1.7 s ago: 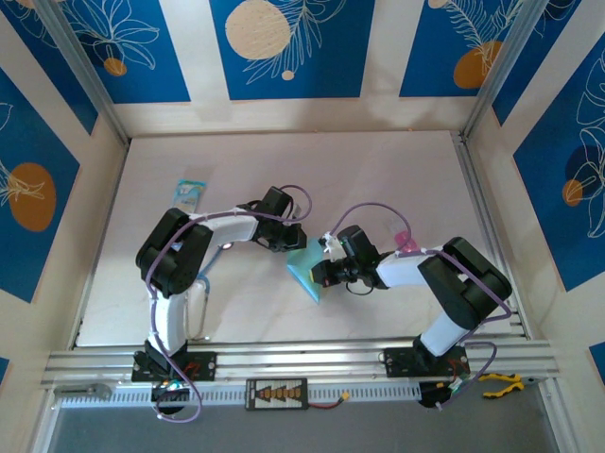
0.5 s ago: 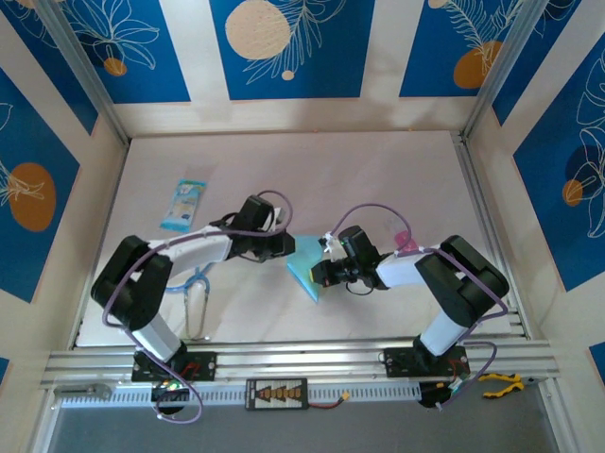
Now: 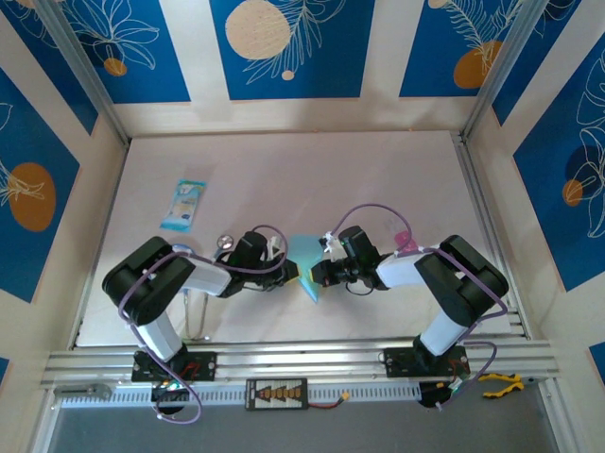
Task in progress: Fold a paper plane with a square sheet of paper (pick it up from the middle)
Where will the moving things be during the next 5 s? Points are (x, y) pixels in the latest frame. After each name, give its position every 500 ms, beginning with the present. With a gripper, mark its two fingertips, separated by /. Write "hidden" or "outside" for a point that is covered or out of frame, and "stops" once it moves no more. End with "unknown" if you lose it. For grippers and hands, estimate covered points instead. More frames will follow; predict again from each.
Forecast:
robot's right gripper: (311, 275)/(312, 275) (311, 275)/(311, 275) (310, 275)/(312, 275) (310, 272)/(315, 272) (304, 288)/(305, 288) (306, 290)/(306, 290) (313, 295)/(314, 296) (319, 282)/(327, 284) (314, 277)/(322, 279) (315, 267)/(322, 269) (313, 267)/(318, 268)

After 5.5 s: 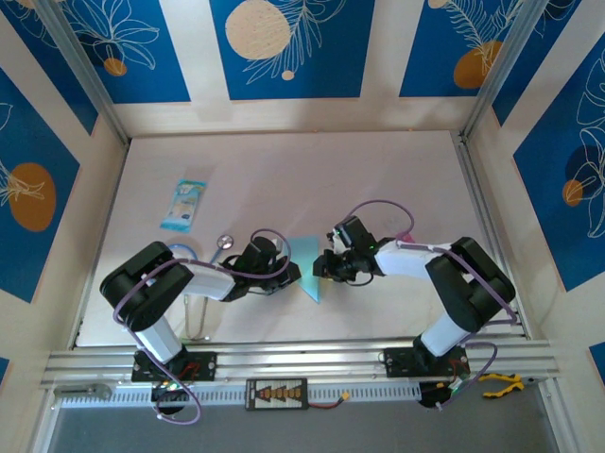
robot's left gripper: (299, 276)/(301, 275) (299, 276)/(301, 275) (299, 276)/(301, 275) (299, 276)/(301, 275) (299, 276)/(302, 274) (310, 242)/(314, 240) (308, 255)/(311, 255) (308, 256)/(311, 255) (308, 256)/(311, 255) (303, 245)/(308, 244) (297, 285)/(298, 285)

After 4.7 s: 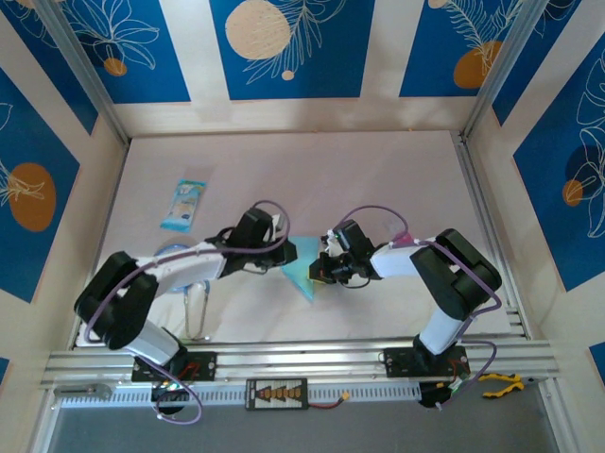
robot's left gripper: (296, 256)/(297, 255) (303, 286)/(304, 286) (310, 293)/(310, 293) (308, 295)/(309, 295) (309, 298)/(309, 298) (311, 309)/(311, 309) (291, 273)/(292, 273) (296, 276)/(297, 276) stops
robot's right gripper: (309, 276)/(310, 276) (308, 276)/(309, 277) (308, 276)/(308, 276) (308, 276)/(308, 276) (307, 276)/(308, 276) (307, 276)/(308, 276) (307, 276)/(308, 277) (307, 276)/(308, 277) (306, 274)/(312, 276) (300, 291)/(301, 291) (304, 301)/(305, 301)

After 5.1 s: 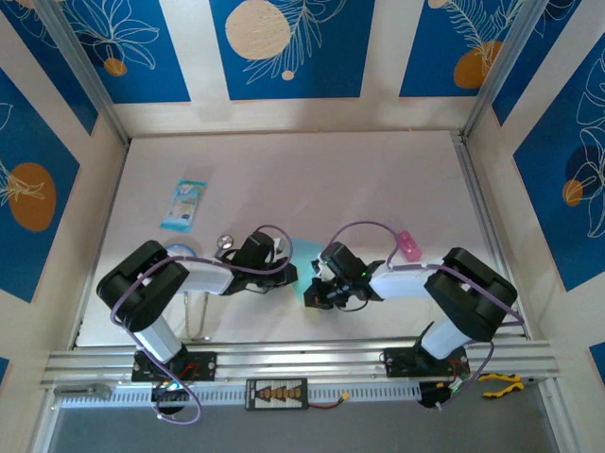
light blue folded paper: (301, 265) (296, 268) (291, 271) stops
robot's left gripper: (296, 277)/(297, 277) (295, 277)/(295, 277) (288, 282)/(289, 281) (287, 284)/(288, 283) (285, 285)/(286, 285) (273, 280)/(274, 280) (272, 270)/(274, 269) (278, 277)/(279, 276) stops
robot's right gripper: (305, 304)/(306, 304) (297, 292)/(298, 292) (307, 302)/(307, 302) (296, 294)/(296, 294) (297, 295)/(298, 295) (298, 295)/(299, 295) (300, 295)/(300, 295) (302, 294)/(302, 294) (289, 286)/(290, 286) (303, 304)/(304, 304) (310, 300)/(310, 300)

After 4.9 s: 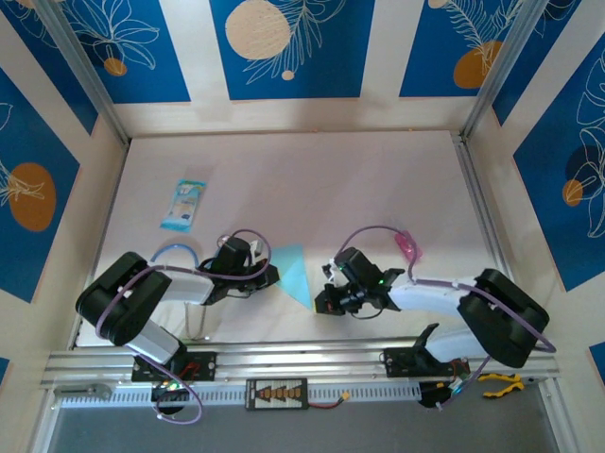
robot's left gripper: (278, 276)/(278, 276) (278, 276)/(278, 276) (268, 274)/(269, 273) (258, 271)/(261, 269) (255, 276)/(260, 273) (255, 276)/(260, 273) (254, 277)/(260, 274) (255, 280)/(262, 276) (256, 280)/(262, 277) (262, 278)/(267, 275) (275, 279)/(278, 277)
robot's right gripper: (316, 309)/(316, 309) (298, 294)/(299, 294) (299, 297)/(300, 297) (305, 285)/(311, 286) (305, 276)/(312, 278) (307, 280)/(308, 280) stops

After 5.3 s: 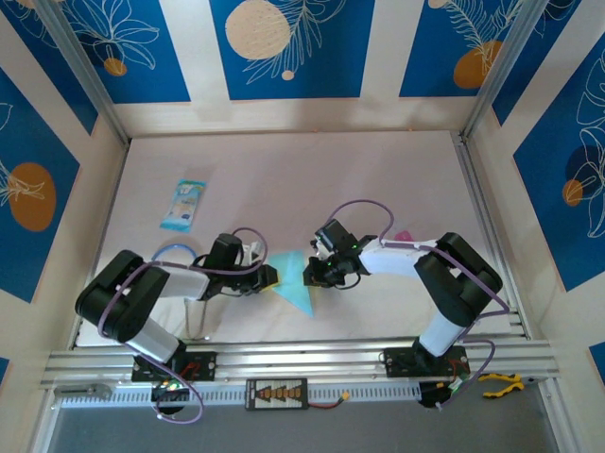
light blue folded paper: (288, 278) (287, 279) (290, 276) (292, 274) (293, 272) (295, 272) (286, 271) (275, 268) stops
robot's left gripper: (278, 282)/(281, 280) (278, 282)/(281, 281) (269, 278)/(278, 273) (266, 281)/(277, 273) (271, 277)/(279, 269) (280, 269)/(283, 266) (276, 260)/(276, 259) (269, 259)/(270, 259) stops
robot's right gripper: (307, 283)/(309, 283) (303, 284)/(306, 284) (302, 280)/(303, 280) (301, 272)/(302, 272) (301, 271)/(301, 271) (300, 271)/(300, 272) (311, 277)/(319, 278) (285, 290)/(295, 282) (286, 289)/(294, 282) (289, 288)/(292, 285) (291, 286)/(292, 286)

